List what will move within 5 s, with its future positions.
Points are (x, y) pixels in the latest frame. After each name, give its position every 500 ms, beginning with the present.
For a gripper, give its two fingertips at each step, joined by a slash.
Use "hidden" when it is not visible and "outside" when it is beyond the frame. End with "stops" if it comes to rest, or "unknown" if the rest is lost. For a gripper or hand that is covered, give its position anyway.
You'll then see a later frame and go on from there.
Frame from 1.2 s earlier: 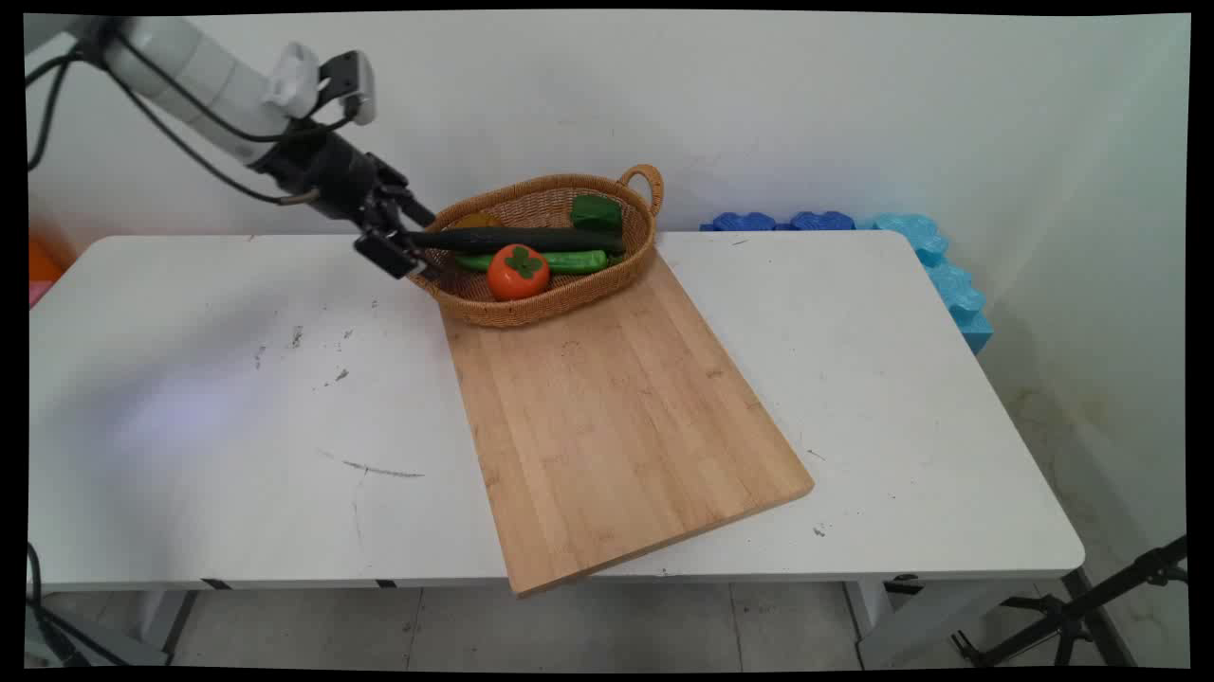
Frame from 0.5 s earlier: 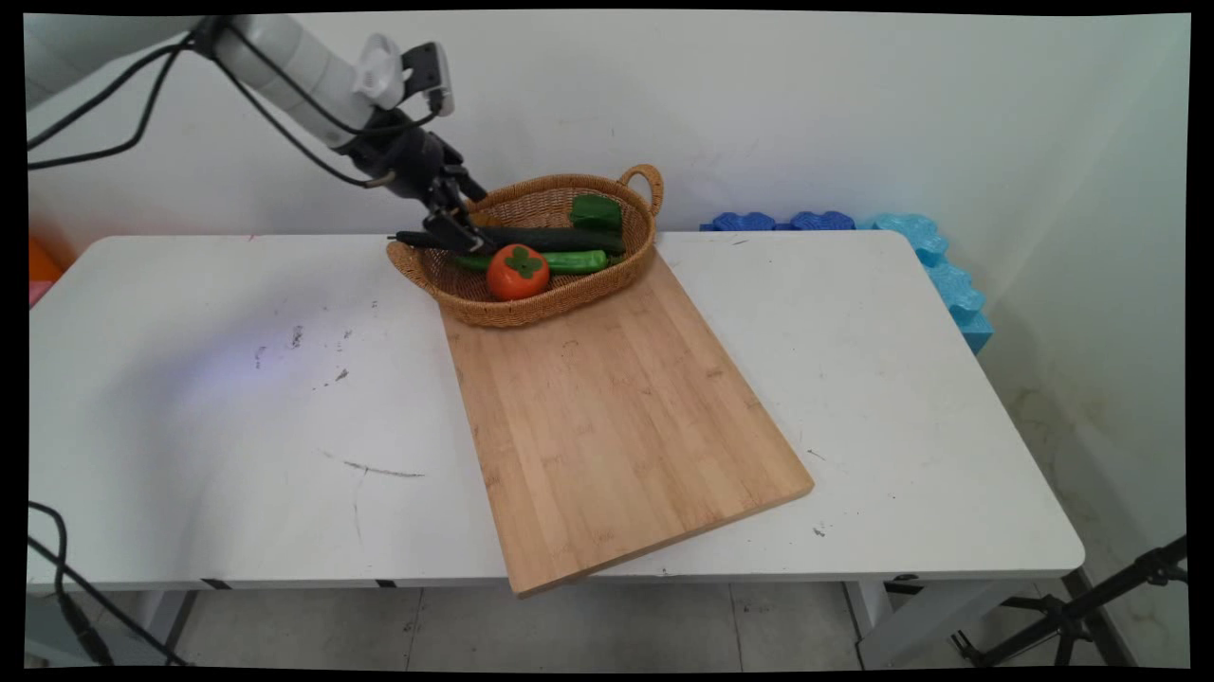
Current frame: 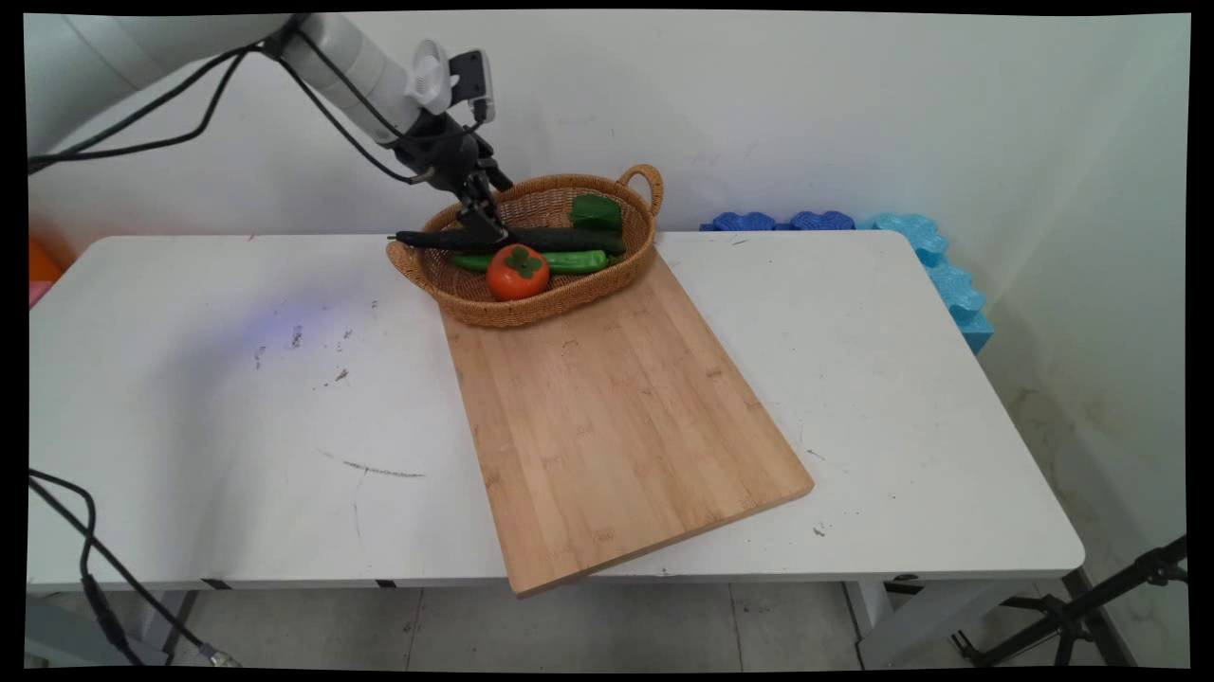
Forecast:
long dark green cucumber: (512, 241) (512, 241) (512, 241) (512, 241) (513, 239) (514, 235) (517, 235) (524, 223) (533, 210) (548, 229) (565, 271)
robot gripper: (503, 241)/(516, 207) (511, 241)/(522, 207) (516, 246)/(526, 212) (518, 250)/(527, 218) (519, 249)/(527, 222) (522, 243)/(527, 227) (524, 242)/(530, 227) (530, 226)/(535, 213) (538, 214)/(544, 200) (553, 231)/(557, 217) (572, 273)/(572, 258)

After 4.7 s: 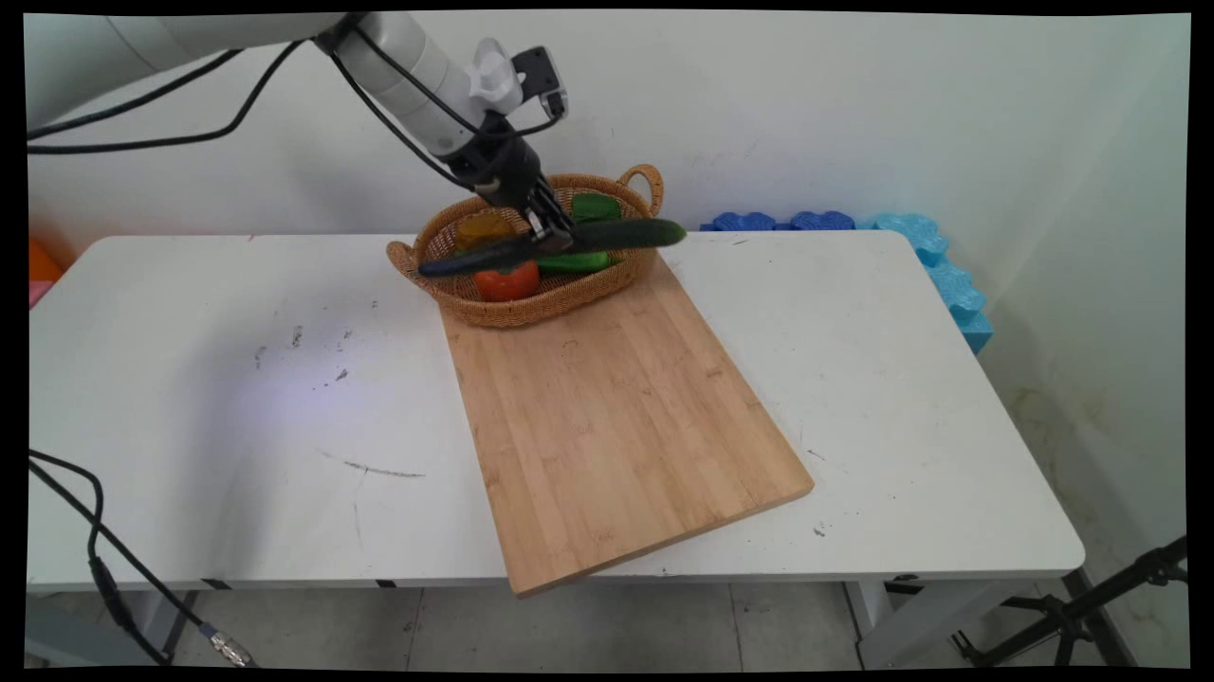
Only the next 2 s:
long dark green cucumber: (556, 243) (572, 295) (588, 346) (602, 385) (615, 408)
robot gripper: (561, 244)/(563, 229) (581, 297)/(580, 282) (600, 347)/(597, 331) (617, 387)/(612, 370) (629, 411)/(623, 394)

